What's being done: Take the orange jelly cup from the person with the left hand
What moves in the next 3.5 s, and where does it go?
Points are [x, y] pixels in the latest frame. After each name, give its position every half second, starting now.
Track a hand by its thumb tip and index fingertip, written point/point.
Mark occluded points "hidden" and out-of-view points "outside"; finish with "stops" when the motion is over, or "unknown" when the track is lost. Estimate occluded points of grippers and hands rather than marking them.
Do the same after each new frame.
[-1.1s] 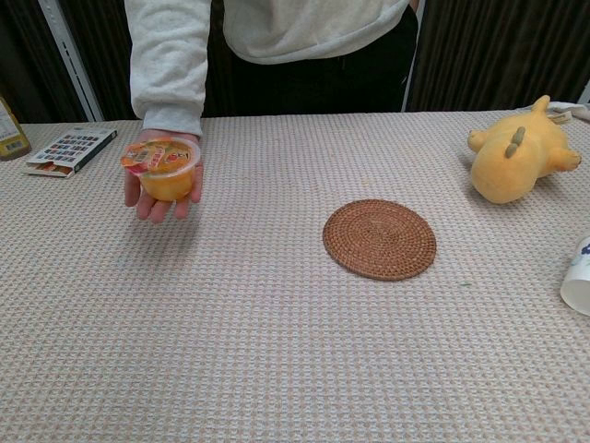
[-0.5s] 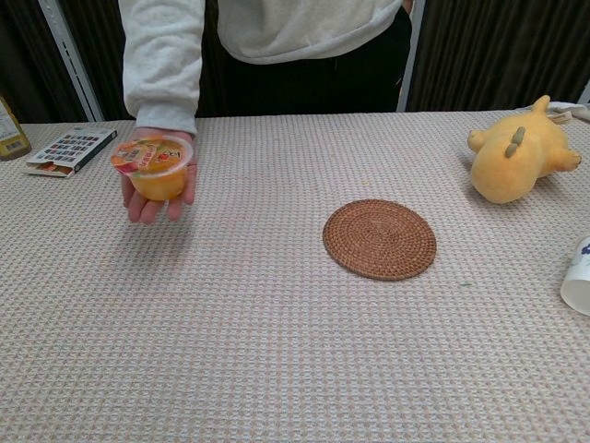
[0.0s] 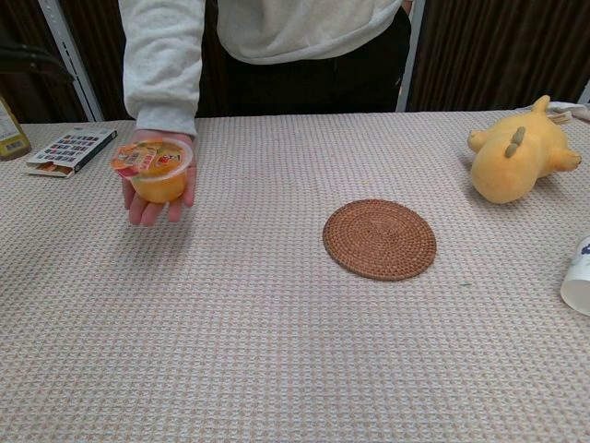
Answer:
orange jelly cup: [156, 170] [152, 171] [155, 173] [159, 169] [162, 138] [115, 157] [36, 221] [45, 248]
five-fingered robot hand: [0, 152]/[74, 79] [89, 188]/[176, 113] [138, 199]/[210, 130] [152, 195]/[197, 152] [157, 164]/[200, 120] [108, 185]/[154, 138] [26, 250]/[74, 201] [7, 272]/[72, 197]
human hand: [127, 207]/[135, 223] [124, 209]/[130, 225] [124, 211]/[131, 226] [127, 215]/[135, 225] [131, 215]/[140, 224] [135, 212]/[144, 222] [138, 208]/[149, 219] [138, 205]/[149, 216]

